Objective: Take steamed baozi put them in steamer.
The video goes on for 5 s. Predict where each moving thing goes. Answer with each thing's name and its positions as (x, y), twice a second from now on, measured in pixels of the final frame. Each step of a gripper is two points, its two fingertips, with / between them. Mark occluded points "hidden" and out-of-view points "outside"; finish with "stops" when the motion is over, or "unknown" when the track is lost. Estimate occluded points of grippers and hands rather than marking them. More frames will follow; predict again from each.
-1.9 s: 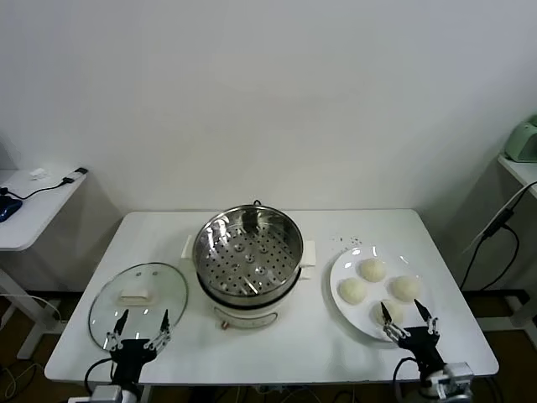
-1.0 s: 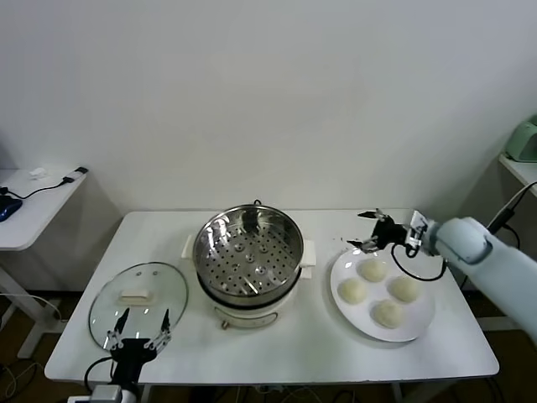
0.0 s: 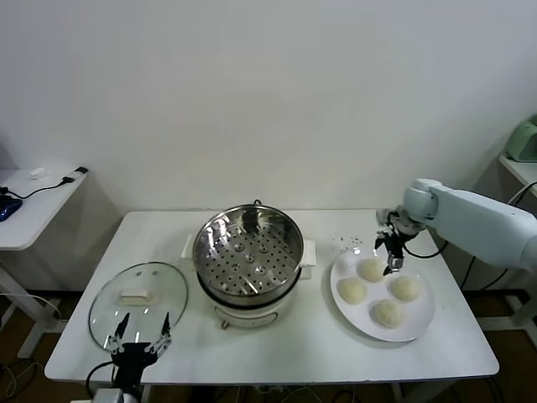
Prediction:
white baozi: (373, 269) (372, 269) (369, 262) (352, 230) (316, 232) (281, 234) (258, 235) (255, 236) stops
robot's right gripper: (378, 252)/(385, 278) (373, 258)/(378, 282) (375, 259)/(378, 274) (330, 201)/(337, 217) (268, 224)/(286, 233) (256, 228)/(274, 231) (246, 234)/(266, 237) (243, 223)/(272, 229) (298, 190)/(326, 210) (360, 238)/(374, 267) (367, 270)/(375, 300)

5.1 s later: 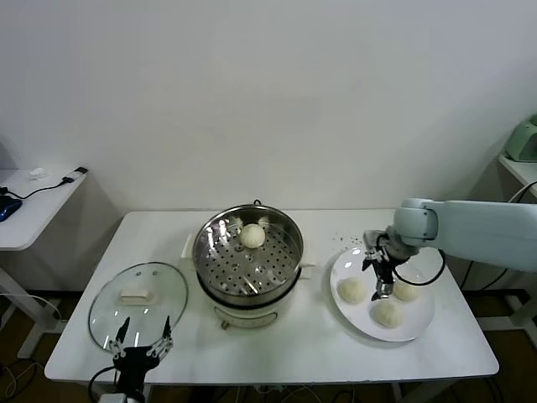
white baozi: (352, 290) (352, 290) (352, 290) (322, 273) (284, 251) (254, 241) (236, 250) (221, 257) stops
robot's right gripper: (365, 273)/(372, 302) (355, 277)/(359, 305) (355, 283)/(357, 301) (353, 244)/(357, 262) (291, 212)/(293, 233) (244, 235)/(246, 255) (226, 243)/(227, 262) (223, 240)/(226, 269) (267, 205)/(273, 235) (363, 235)/(373, 265) (386, 281)/(396, 313)

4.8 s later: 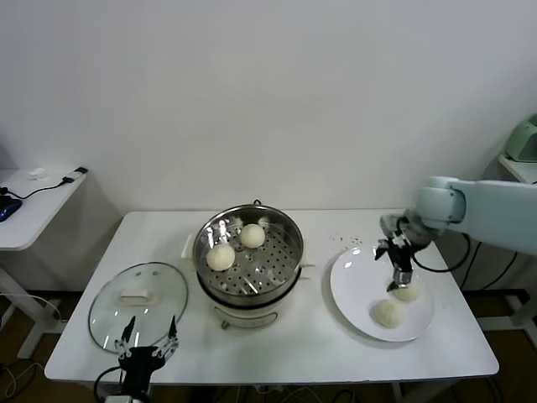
white baozi: (388, 313) (388, 313) (384, 307) (360, 277) (336, 247) (311, 227) (284, 247) (258, 267) (242, 280) stops
robot's right gripper: (381, 266)/(392, 297) (388, 294)/(398, 325) (388, 299)/(395, 327) (386, 296)/(393, 319) (370, 238)/(380, 260) (289, 226)/(312, 240) (248, 265)/(274, 270) (233, 281)/(259, 283) (224, 267)/(259, 272) (286, 206)/(317, 223) (383, 224)/(401, 251)

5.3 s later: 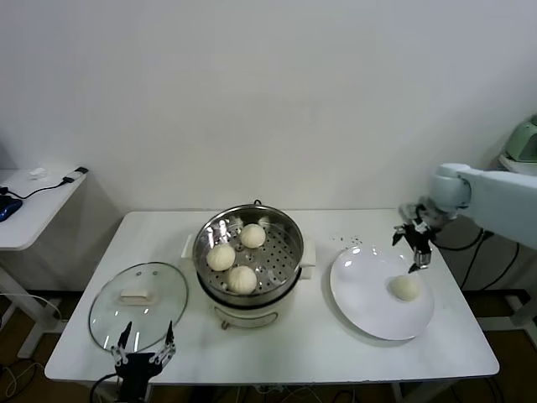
white baozi: (405, 288) (405, 288) (405, 287) (398, 277) (368, 234) (312, 237) (278, 241) (278, 249) (277, 256) stops
robot's left gripper: (130, 324)/(170, 323) (132, 327)/(172, 326) (133, 327)/(173, 326) (135, 328)/(174, 327) (135, 324)/(175, 324) (134, 318)/(174, 317) (128, 317)/(169, 316) (129, 316)/(169, 315) (128, 317)/(168, 316) (124, 310)/(164, 306) (121, 306)/(160, 301)
robot's right gripper: (397, 248)/(411, 275) (403, 268)/(414, 295) (406, 277)/(415, 302) (405, 275)/(412, 296) (369, 226)/(375, 247) (296, 214)/(301, 237) (283, 236)/(288, 258) (281, 247)/(285, 270) (275, 235)/(281, 264) (271, 177)/(263, 206) (332, 158)/(310, 180)

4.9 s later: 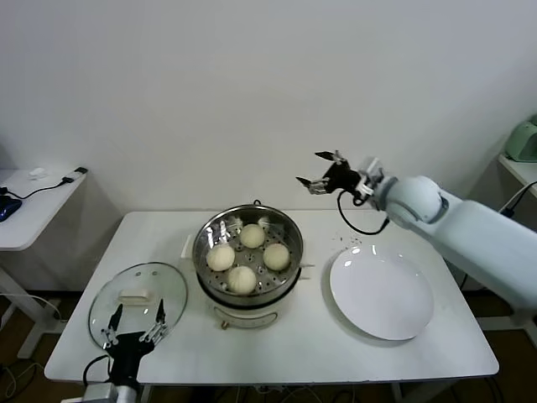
glass lid with white handle: (138, 307) (138, 307) (138, 307) (138, 307) (138, 307) (138, 307) (138, 307) (138, 306) (129, 301) (116, 283) (147, 253)
robot's left gripper: (120, 307)/(160, 302) (120, 302)/(160, 298) (99, 292)/(142, 293) (103, 293)/(132, 306) (112, 294)/(127, 309) (120, 284)/(131, 300) (123, 280)/(133, 296) (127, 283)/(131, 291) (122, 283)/(123, 284) (94, 262)/(95, 264) (123, 229)/(125, 231)
robot's right gripper: (320, 156)/(300, 180) (380, 185)/(351, 197) (406, 249)/(376, 254) (394, 281)/(364, 285) (389, 291)/(359, 295) (391, 295)/(360, 300) stops

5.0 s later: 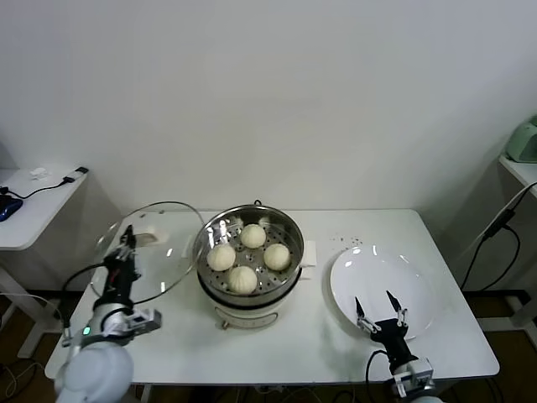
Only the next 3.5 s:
glass lid with white handle: (147, 253) (211, 249) (249, 248) stops
robot's left gripper: (123, 229)/(125, 231) (192, 223)/(193, 225) (234, 221)/(235, 223) (239, 226)/(240, 228) (239, 227)/(240, 229) (242, 223)/(244, 233) (229, 218)/(247, 241) (152, 241)/(191, 251)
robot's right gripper: (389, 294)/(358, 299) (395, 297)/(363, 302) (403, 300)/(370, 303) (408, 296)/(375, 298) (410, 296)/(376, 297) (408, 295)/(374, 297) (402, 293)/(369, 294) (400, 289)/(367, 291)

